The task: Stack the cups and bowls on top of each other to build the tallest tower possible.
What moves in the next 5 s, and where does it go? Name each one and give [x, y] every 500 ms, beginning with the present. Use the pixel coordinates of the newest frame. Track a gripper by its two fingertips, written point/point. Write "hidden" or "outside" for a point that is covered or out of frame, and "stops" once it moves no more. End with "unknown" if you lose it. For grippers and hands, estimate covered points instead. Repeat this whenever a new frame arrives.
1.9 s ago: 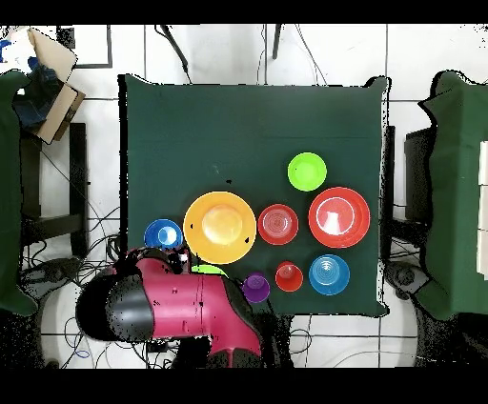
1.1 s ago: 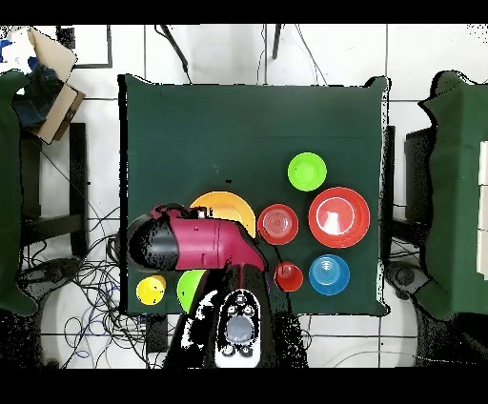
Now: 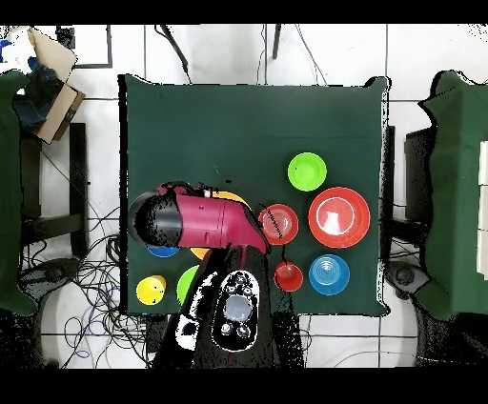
gripper: [187, 184]/[204, 186] [186, 179]/[203, 182] [194, 175]/[211, 179] [195, 175]/[212, 178] [195, 175]/[212, 178] [200, 175]/[217, 179] [205, 179]/[222, 183] [228, 172]/[245, 178] [235, 170]/[251, 177] stops

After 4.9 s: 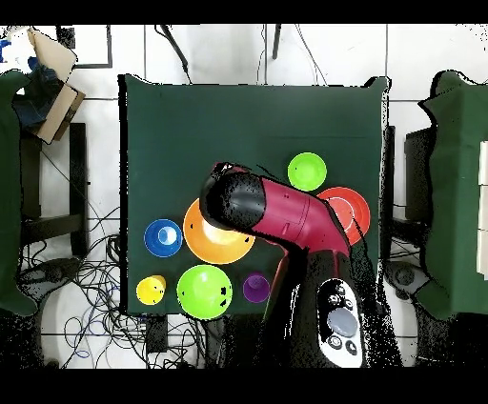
gripper: [234, 170]/[250, 176] [238, 168]/[254, 174] [273, 184]/[289, 192] [287, 195]/[302, 202] [280, 199]/[296, 204] [271, 201]/[287, 205] [265, 202]/[281, 205] [262, 208]/[278, 211] [270, 214]/[285, 218] [288, 218]/[303, 223] [291, 211]/[307, 215]

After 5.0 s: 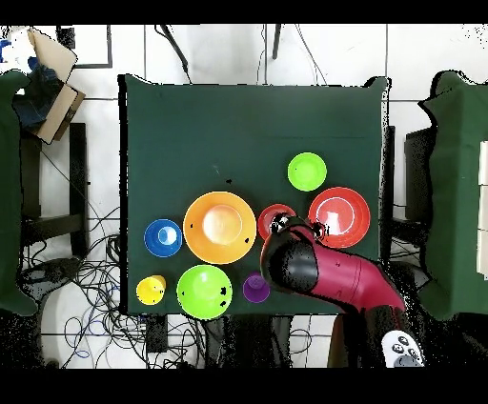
gripper: [290, 215]/[306, 220] [290, 206]/[306, 210] [286, 211]/[301, 215] [288, 220]/[302, 224] [293, 229]/[307, 233] [305, 240]/[319, 244] [307, 248]/[321, 252] [299, 248]/[313, 252] [295, 251]/[308, 254] [296, 253]/[309, 256] [298, 254]/[312, 258]

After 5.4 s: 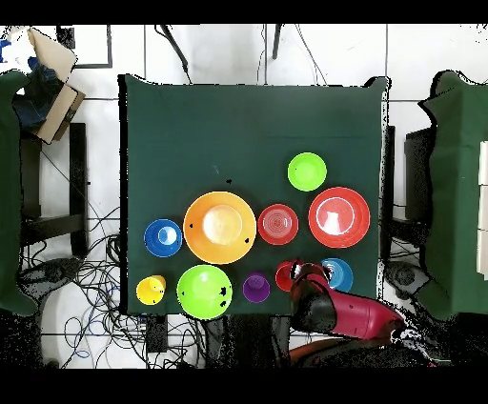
gripper: [300, 258]/[313, 261] [303, 261]/[316, 265] [305, 263]/[319, 266] [300, 262]/[314, 265] [298, 264]/[311, 267] [300, 267]/[314, 270] [299, 267]/[313, 270] [300, 265]/[314, 268] [305, 262]/[319, 264] [309, 261]/[317, 262] [314, 262]/[314, 262]

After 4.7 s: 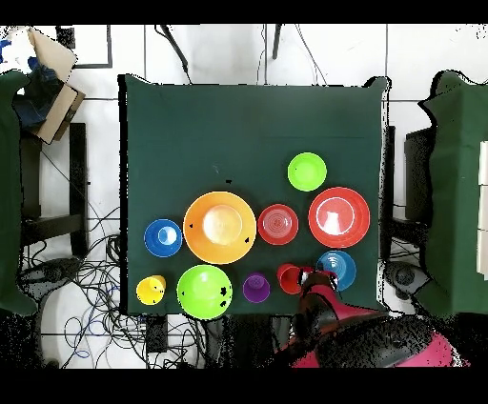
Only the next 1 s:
light blue bowl: [336, 271] [337, 269] [346, 282]
gripper: [313, 261]/[313, 262] [314, 263]/[314, 263] [321, 276]/[321, 276]

